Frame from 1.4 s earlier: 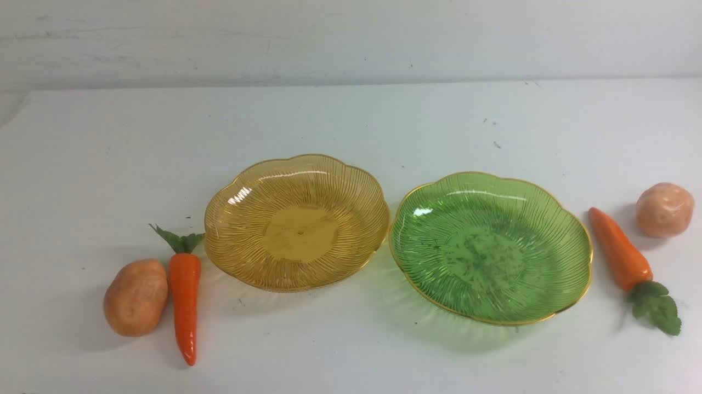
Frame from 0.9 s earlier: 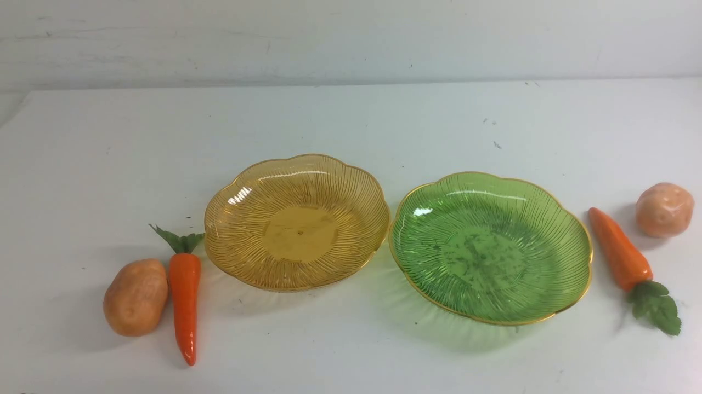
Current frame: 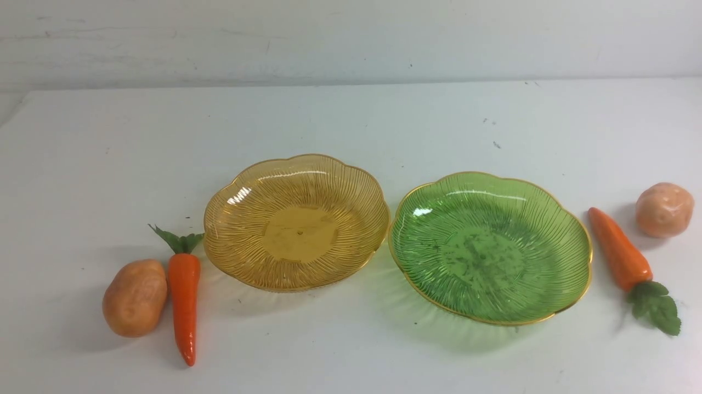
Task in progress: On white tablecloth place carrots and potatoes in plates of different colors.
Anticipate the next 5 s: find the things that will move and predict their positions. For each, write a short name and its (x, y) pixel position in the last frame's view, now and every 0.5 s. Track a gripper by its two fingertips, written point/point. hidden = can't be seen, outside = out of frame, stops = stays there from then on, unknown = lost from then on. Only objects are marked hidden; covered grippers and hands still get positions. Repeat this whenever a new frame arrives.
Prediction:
oblong potato: (136, 298) (136, 298) (136, 298) (136, 298) (129, 292) (195, 225) (256, 195) (281, 218) (296, 232) stops
rounder potato: (665, 210) (665, 210) (665, 210) (665, 210) (665, 210) (665, 210) (665, 210) (665, 210) (652, 199) (557, 116) (395, 183)
robot's left gripper: outside outside (84, 288)/(84, 288) (114, 263)/(159, 274) (112, 275)/(149, 277) (248, 169)/(282, 171) (274, 205)/(309, 209) (268, 200)/(316, 208) (267, 192)/(295, 199) (161, 149)/(161, 149) (126, 273)/(126, 273)
robot's right gripper: outside outside outside outside outside outside outside outside (663, 231)/outside (620, 118)/(665, 137) (364, 198)/(403, 198)

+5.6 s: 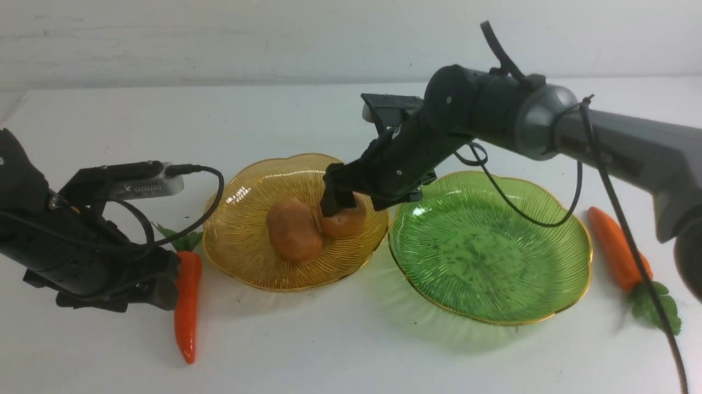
slender carrot with pointed leaves: (186, 293) (186, 293) (150, 268) (364, 169) (463, 209) (467, 236) stops
carrot with broad leaves: (632, 268) (632, 268) (632, 268) (632, 268) (635, 259) (625, 220) (529, 214) (533, 238) (535, 247) stops
robot's left gripper: (131, 303)/(172, 301) (164, 314)/(208, 318) (144, 315)/(159, 317) (311, 203)/(326, 206) (453, 228)/(469, 233) (420, 230)/(460, 243) (307, 155)/(307, 155) (155, 258)/(155, 258) (63, 304)/(63, 304) (61, 300)/(61, 300) (54, 303)/(54, 303)
robot's right gripper: (336, 228)/(381, 228) (448, 93)/(497, 87) outside outside (630, 304)/(681, 313) (649, 253)/(685, 262) (524, 250)/(561, 259) (652, 134)/(656, 134) outside outside outside

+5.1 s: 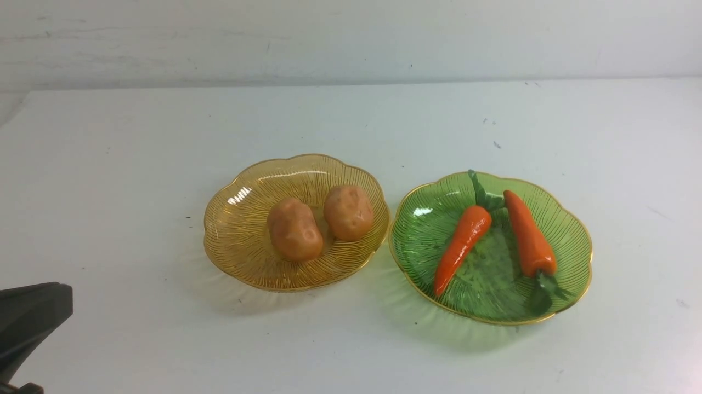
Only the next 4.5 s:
robot's left gripper: (45, 303)/(45, 303) outside outside stops

